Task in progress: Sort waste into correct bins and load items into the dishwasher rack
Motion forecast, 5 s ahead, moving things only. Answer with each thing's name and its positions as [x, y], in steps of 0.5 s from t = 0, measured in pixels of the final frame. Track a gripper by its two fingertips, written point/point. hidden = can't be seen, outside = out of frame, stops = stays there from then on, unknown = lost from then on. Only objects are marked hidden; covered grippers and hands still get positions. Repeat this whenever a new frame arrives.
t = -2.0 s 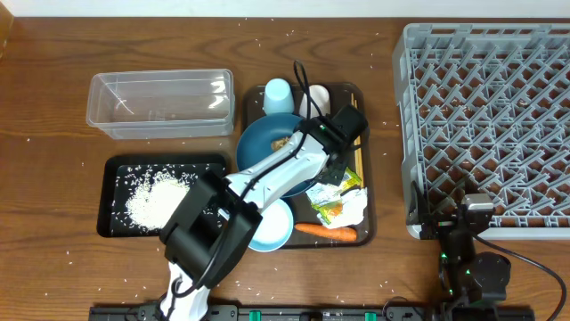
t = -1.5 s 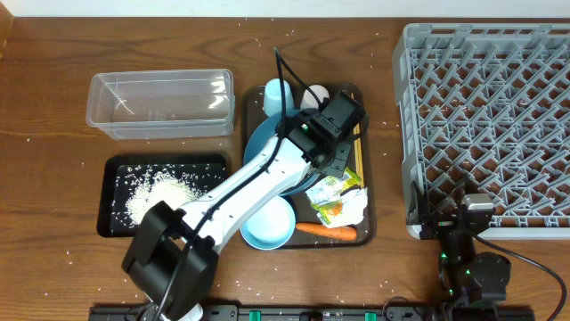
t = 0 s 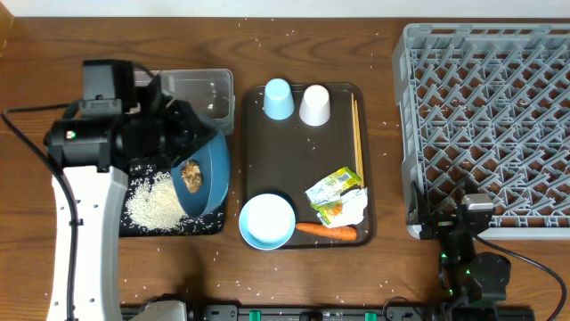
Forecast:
dark blue plate: [200, 169] [190, 171] [178, 170] [166, 169] [174, 170] [213, 152] [270, 164] [281, 152] [293, 154] [305, 155] [305, 155]
brown mushroom: [191, 176] [183, 187] [172, 197] [160, 206] [152, 209] stops
robot's left gripper: [213, 135]/[214, 134] [192, 141]/[192, 141] [157, 144]/[157, 143] [142, 146]/[142, 145] [156, 146]/[155, 145] [223, 135]/[223, 135] [294, 144]/[295, 144] [310, 137]/[312, 137] [304, 137]/[315, 136] [276, 156]/[320, 154] [318, 200]/[361, 207]

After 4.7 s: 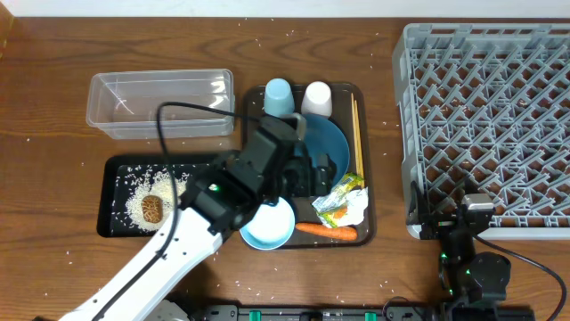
robot's left gripper: [292, 170]/[336, 170] [323, 213]/[366, 223] [322, 217]/[359, 227] [318, 230]/[356, 239] [319, 248]/[356, 222] [308, 247]/[334, 212] [307, 250]/[331, 213] [311, 253]/[332, 220] [314, 239]/[344, 215] [328, 216]/[366, 211] [323, 217]/[361, 219]

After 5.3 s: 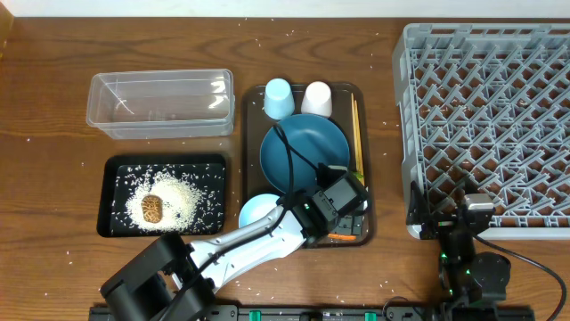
yellow-green foil wrapper: [337, 196] [337, 199] [337, 200] [337, 200] [337, 200] [337, 200] [337, 200] hidden hidden [318, 182] [274, 137]
robot's left gripper: [318, 211]/[356, 215] [300, 197]/[337, 198] [304, 199]/[341, 201] [318, 216]/[357, 217] [309, 221]/[346, 214] [305, 217]/[342, 208] [306, 220]/[336, 213] [316, 217]/[328, 215] [326, 216]/[327, 216] [340, 215]/[341, 215] [291, 162]/[292, 162]

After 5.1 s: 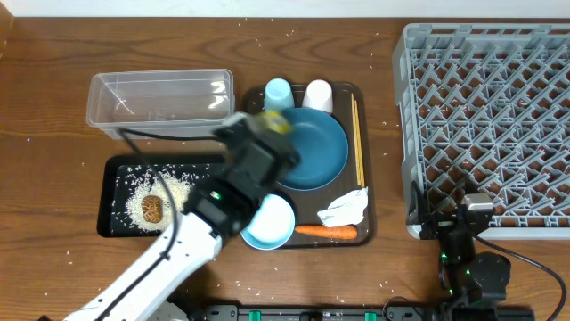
yellow-green foil wrapper: [265, 128] [238, 121] [211, 114] [194, 109] stops
robot's left gripper: [267, 147]/[268, 147] [179, 93]/[179, 92] [175, 106]/[177, 102] [172, 117]/[184, 96] [218, 119]/[238, 100] [335, 197]/[366, 203] [350, 218]/[378, 232] [340, 213]/[366, 229] [333, 208]/[370, 231] stops

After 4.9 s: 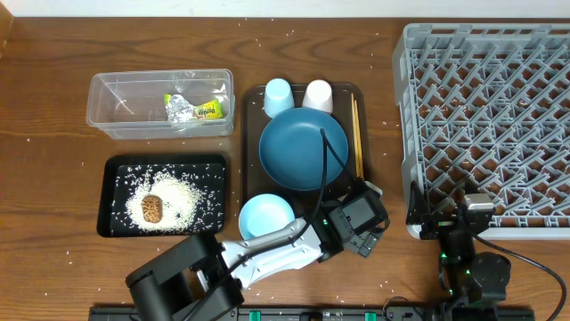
crumpled white napkin: hidden hidden hidden hidden hidden hidden [296, 129] [223, 92] hidden [190, 106] [190, 106]
robot's left gripper: [336, 208]/[371, 231] [338, 207]/[369, 226] [344, 210]/[361, 220] [351, 214]/[354, 216] [362, 207]/[363, 208] [371, 197]/[372, 197] [298, 126]/[299, 126] [189, 79]/[190, 79] [155, 93]/[183, 72] [176, 131]/[213, 110] [263, 200]/[296, 186]

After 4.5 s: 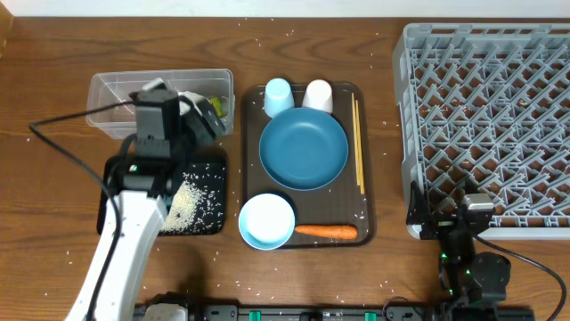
robot's left gripper: [176, 131]/[213, 110] [263, 200]/[296, 186] [288, 237]/[330, 219] [300, 234]/[334, 204] [322, 242]/[346, 212] [318, 240]/[339, 213] [316, 240]/[335, 215] [319, 237]/[333, 216] [320, 233]/[331, 218] stops

